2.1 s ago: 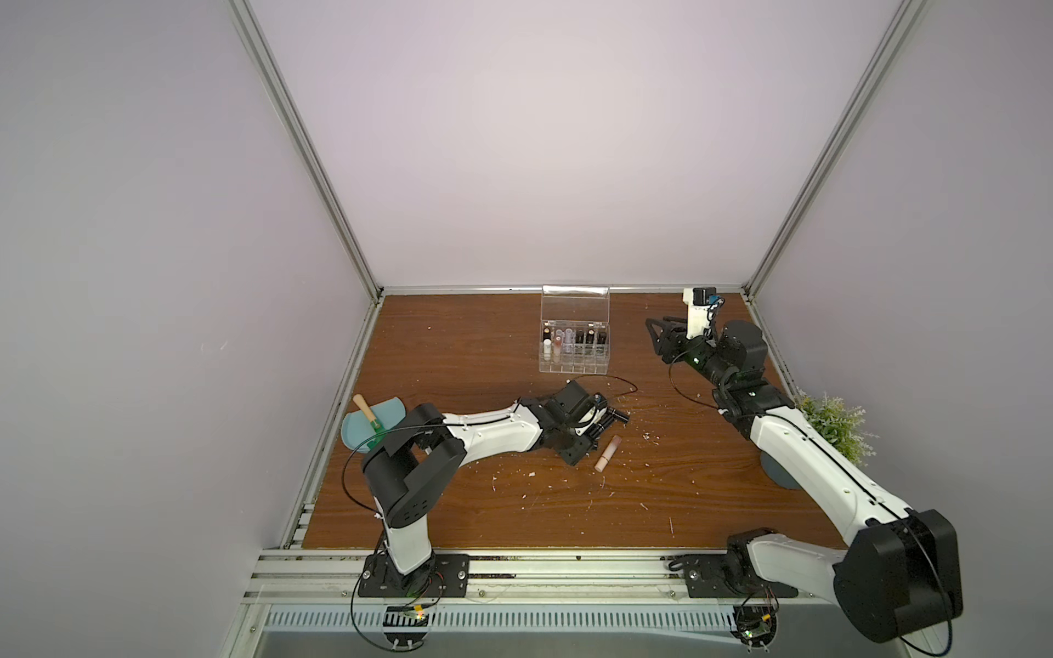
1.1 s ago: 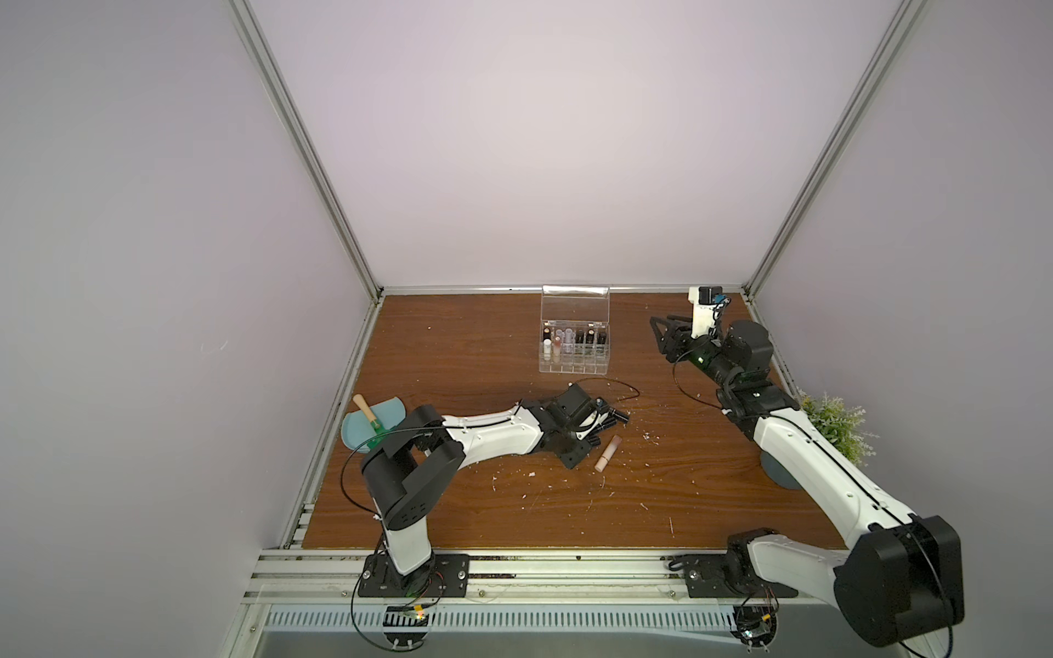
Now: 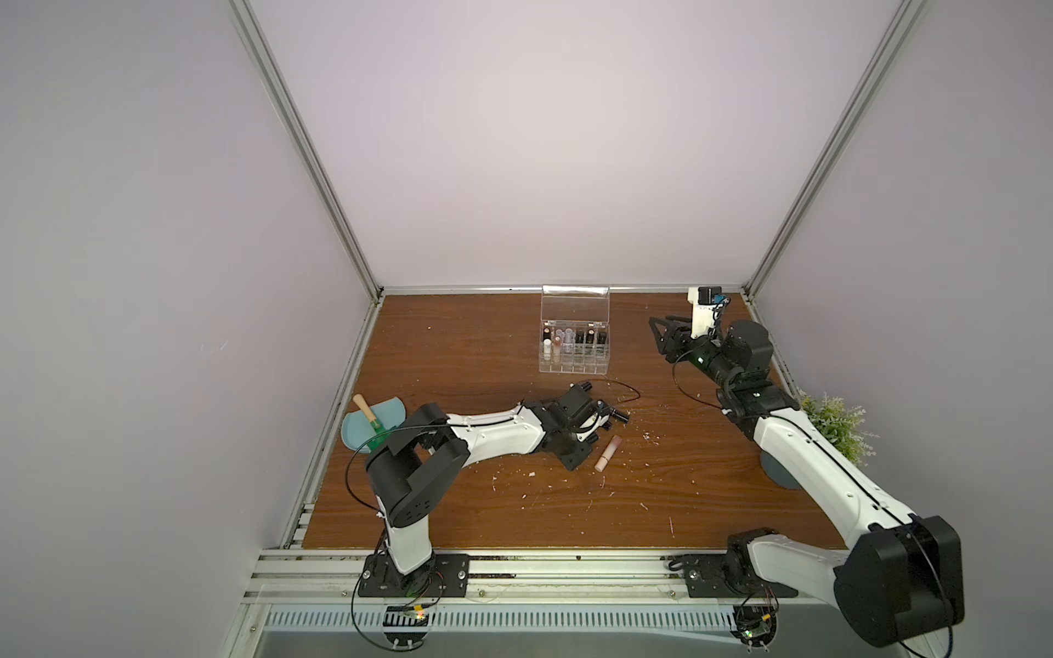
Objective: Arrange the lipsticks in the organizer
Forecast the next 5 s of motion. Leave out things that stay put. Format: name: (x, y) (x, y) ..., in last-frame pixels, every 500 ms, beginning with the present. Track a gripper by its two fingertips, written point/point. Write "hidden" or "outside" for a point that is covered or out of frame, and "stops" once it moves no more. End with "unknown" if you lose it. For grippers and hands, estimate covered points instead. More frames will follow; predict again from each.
black lipstick: hidden (599, 418) (582, 391) (583, 388) (583, 385) (580, 365) (576, 343) stops
robot's left gripper: (578, 449)/(583, 454) (594, 421)/(599, 427) (579, 403)/(584, 407) (583, 397)/(588, 401) (582, 396)/(588, 403) (546, 381)/(570, 397) (527, 395)/(552, 407) stops
robot's right gripper: (650, 320)/(665, 318) (638, 320)/(654, 316) (618, 354)/(620, 346) (592, 384)/(588, 377) (590, 383)/(589, 380) (580, 349)/(581, 347) (580, 328)/(586, 326) (565, 329)/(570, 327) stops

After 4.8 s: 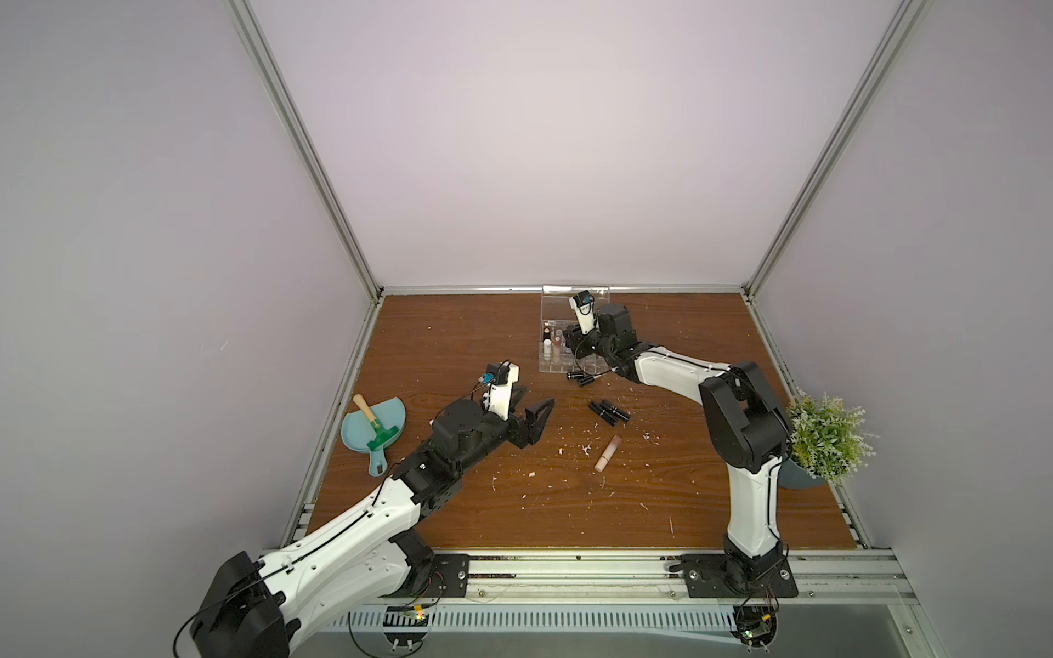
robot's left gripper: (528, 389)/(552, 401) (529, 391)/(553, 402) (529, 391)/(553, 402) (530, 391)/(553, 402) (530, 391)/(554, 402) (531, 392)/(554, 403) (531, 392)/(554, 403) (550, 394)/(573, 405) (586, 433)/(607, 449) (593, 444)/(611, 460) (596, 451)/(607, 460)
robot's right gripper: (562, 332)/(574, 327) (562, 334)/(575, 329) (567, 332)/(571, 331) (587, 323)/(590, 322) (581, 352)/(582, 351) (573, 345)/(573, 345) (570, 348)/(572, 347) (593, 335)/(603, 332) (657, 333)/(673, 333) (666, 331)/(681, 331) (666, 333)/(679, 333)

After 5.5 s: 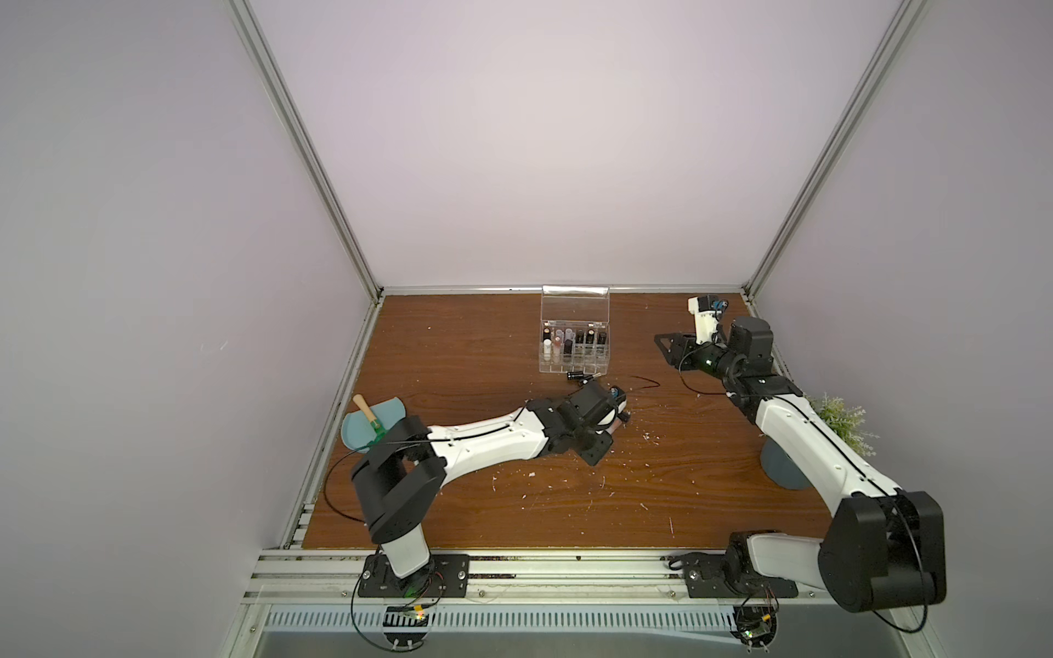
pink lip gloss tube: (609, 436) (599, 418) (590, 399) (584, 388) (578, 362) (576, 342) stops
robot's left gripper: (598, 437)/(603, 441) (568, 387)/(573, 389) (582, 394)/(586, 396) (574, 388)/(587, 397) (539, 369)/(568, 382) (530, 376)/(559, 388) (530, 378)/(559, 389) (530, 378)/(559, 389) (530, 379)/(559, 390) (551, 401)/(577, 412) (575, 414)/(600, 430)
robot's right gripper: (654, 338)/(667, 337) (611, 359)/(615, 356) (588, 370)/(586, 367) (588, 368)/(587, 367) (578, 338)/(579, 337) (575, 324)/(579, 322) (581, 323)/(586, 321) (579, 324)/(584, 322) (577, 329)/(583, 326) (576, 339)/(593, 333) (648, 328)/(666, 326)

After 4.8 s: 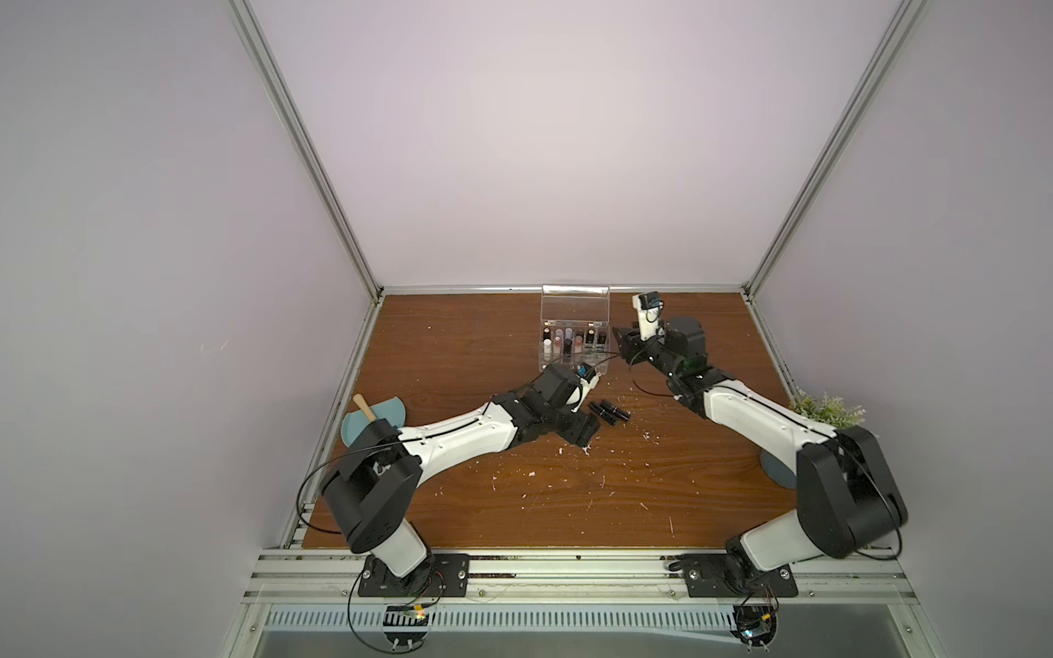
black lipstick: (615, 411) (615, 411) (615, 411) (615, 411) (615, 411) (615, 411) (614, 408) (615, 402) (616, 388) (609, 378) (596, 373)
robot's left gripper: (574, 410)/(598, 425) (578, 402)/(606, 420) (596, 401)/(620, 419) (579, 405)/(602, 421) (553, 375)/(579, 385) (548, 376)/(571, 386) (548, 376)/(572, 387) (548, 376)/(571, 386) (552, 378)/(574, 385) (570, 366)/(572, 367) (567, 365)/(564, 368)
robot's right gripper: (614, 329)/(632, 324) (647, 329)/(665, 328) (646, 331)/(662, 329) (633, 351)/(645, 349) (617, 423)/(625, 421) (620, 421)/(631, 419) (615, 416)/(627, 413) (614, 414)/(622, 412) (616, 409)/(622, 407) (611, 384)/(616, 381) (600, 391)/(603, 388)

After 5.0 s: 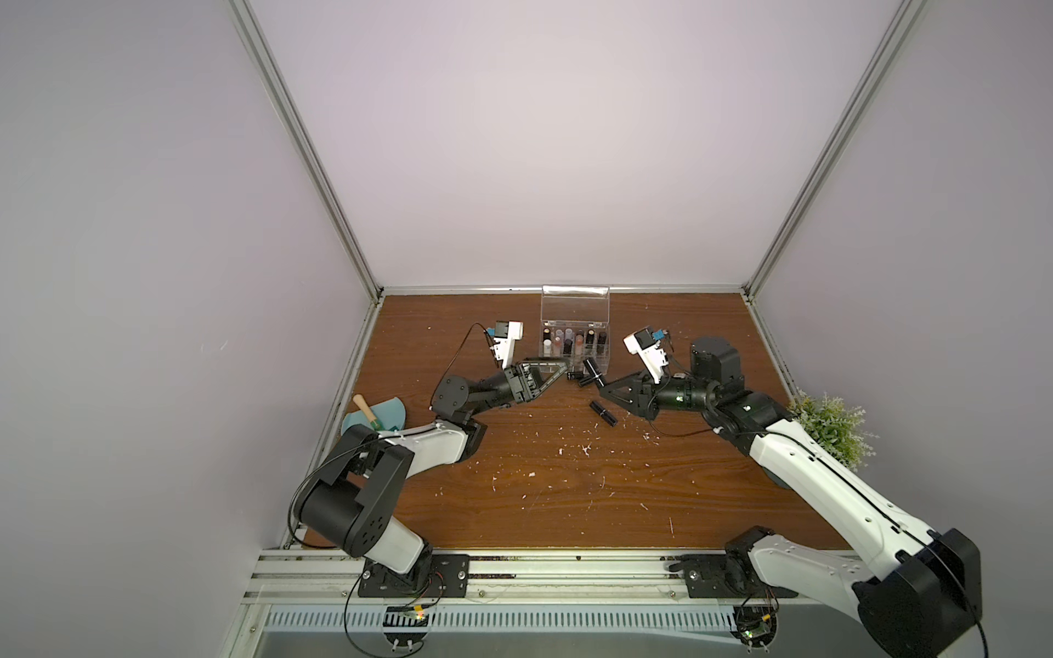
black lipstick: (596, 373) (582, 377) (577, 382) (577, 382) (576, 382) (581, 368) (587, 354) (594, 347) (600, 344) (599, 347) hidden
robot's left gripper: (567, 365)/(564, 368) (565, 365)/(567, 369) (567, 368)/(570, 372) (569, 371)/(571, 374) (569, 372)/(571, 374) (571, 370)/(572, 372) (581, 341)/(586, 343) (596, 327)/(602, 330) stops
robot's right gripper: (600, 391)/(603, 388) (587, 396)/(589, 393) (580, 397)/(583, 394) (580, 395)/(583, 392) (578, 398)/(581, 394) (576, 401)/(584, 392) (604, 382)/(620, 367) (650, 362)/(673, 349) (664, 362)/(690, 351) (672, 363)/(699, 351) (676, 363)/(704, 351)

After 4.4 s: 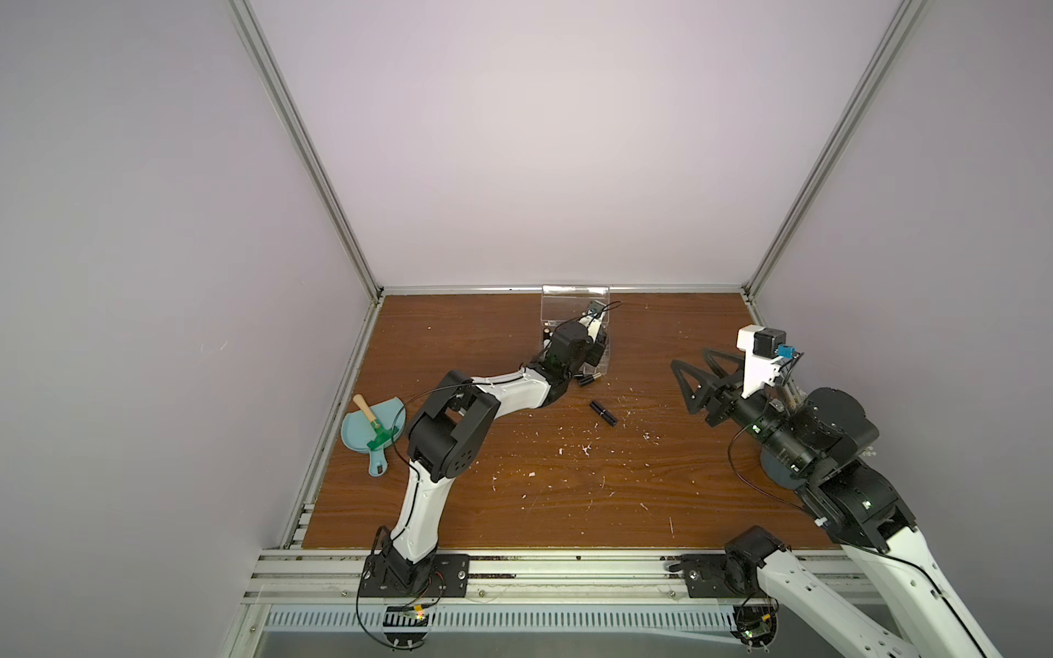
robot's left gripper: (596, 325)/(602, 328) (595, 330)/(601, 333) (591, 333)/(599, 337) (587, 334)/(604, 341) (583, 312)/(601, 318) (570, 359)/(587, 365) (563, 365)/(578, 369) stops
robot's right gripper: (671, 362)/(699, 351) (675, 363)/(703, 351) (676, 363)/(704, 351) (676, 363)/(704, 351) (651, 362)/(679, 352) (620, 396)/(641, 388) (612, 420)/(631, 414) (603, 427)/(618, 421) (601, 417)/(612, 413) (599, 421)/(608, 417) (596, 407)/(602, 404)

